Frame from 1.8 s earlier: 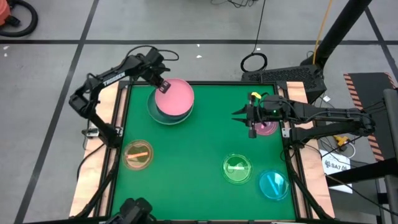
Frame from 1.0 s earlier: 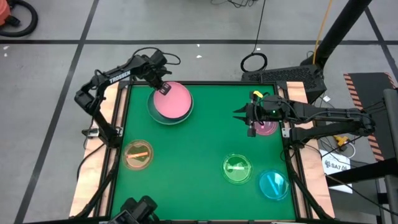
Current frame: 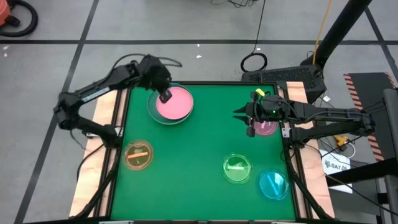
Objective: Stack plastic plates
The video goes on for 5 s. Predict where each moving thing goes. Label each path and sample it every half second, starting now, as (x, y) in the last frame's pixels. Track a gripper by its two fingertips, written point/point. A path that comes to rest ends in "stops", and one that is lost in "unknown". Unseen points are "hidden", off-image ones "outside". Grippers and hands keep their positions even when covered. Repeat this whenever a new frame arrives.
translucent pink plate: (263, 123) (263, 123) (263, 123) (263, 123) (263, 123) (263, 122) (263, 121) (261, 117) (259, 115) (248, 104) (238, 95)
robot's left gripper: (170, 85)/(171, 87) (181, 115)/(182, 116) (173, 110)/(173, 113) (162, 119)/(162, 121) (160, 123)/(160, 125) stops
robot's right gripper: (233, 115)/(233, 111) (231, 118)/(232, 115) (226, 123)/(227, 120) (250, 125)/(252, 123) (244, 121)/(247, 120) (247, 123)/(250, 121) (248, 122)/(249, 121) (248, 121)/(248, 121) (249, 121)/(249, 121) (239, 109)/(239, 109) (231, 102)/(231, 102)

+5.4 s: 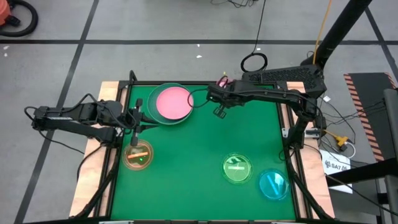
translucent pink plate: (226, 89) (214, 87) (201, 85) (192, 88) (183, 95) (175, 102) stops
robot's left gripper: (158, 124)/(158, 126) (158, 124)/(158, 126) (159, 123)/(158, 126) (159, 123)/(158, 126) (158, 124)/(158, 126) (157, 126)/(157, 128) (157, 126)/(157, 129) (157, 126)/(157, 129) (156, 124)/(156, 126) (156, 125)/(157, 126) (144, 144)/(145, 145)
robot's right gripper: (225, 99)/(225, 99) (215, 96)/(215, 96) (205, 94)/(205, 94) (193, 94)/(193, 94) (187, 101)/(187, 101) (186, 106)/(186, 106) (183, 105)/(183, 105) (186, 103)/(185, 100) (199, 108)/(199, 107) (207, 111)/(207, 110) (220, 100)/(220, 99)

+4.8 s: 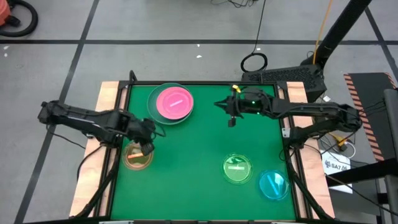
robot's left gripper: (152, 141)/(152, 142) (142, 144)/(143, 146) (143, 142)/(143, 144) (142, 143)/(142, 145) (143, 138)/(144, 146) (142, 138)/(143, 146) (144, 139)/(145, 146) (146, 141)/(148, 148) stops
robot's right gripper: (214, 102)/(214, 102) (222, 98)/(222, 97) (224, 98)/(224, 98) stops

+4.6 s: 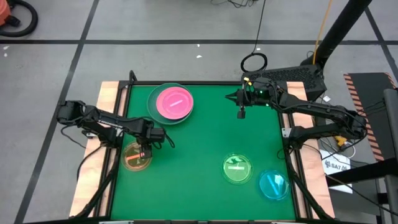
translucent orange plate: (136, 156) (144, 157) (151, 158) stops
robot's left gripper: (146, 141)/(147, 148) (150, 141)/(152, 147) (155, 139)/(155, 146) (154, 138)/(154, 144) (154, 140)/(154, 146) (154, 141)/(153, 148) stops

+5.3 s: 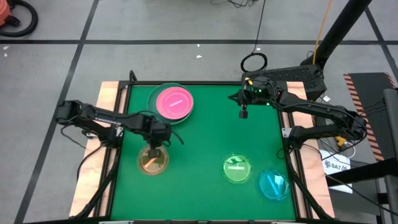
translucent orange plate: (152, 160) (152, 160) (152, 160) (153, 160) (154, 161) (156, 161) (157, 161) (158, 160) (160, 160) (161, 159) (164, 137)
robot's left gripper: (160, 145)/(160, 145) (158, 144)/(158, 144) (155, 142)/(156, 147) (155, 142)/(157, 149) (156, 146)/(156, 149) (157, 147)/(157, 149) (156, 147)/(156, 148) (156, 147)/(156, 148) (156, 147)/(156, 147) (158, 145)/(158, 145) (159, 136)/(159, 136)

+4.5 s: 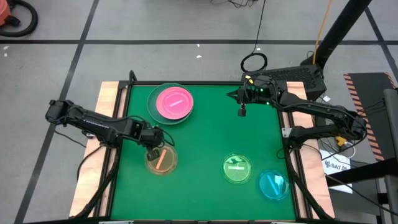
translucent orange plate: (161, 159) (164, 137) (167, 115) (172, 101) (173, 101) stops
robot's left gripper: (158, 145)/(158, 145) (159, 136)/(159, 136) (161, 106)/(161, 106) (161, 90)/(161, 90) (165, 90)/(165, 90) (164, 89)/(166, 90) (164, 92)/(166, 93) (164, 92)/(166, 94) (173, 100)/(175, 103) stops

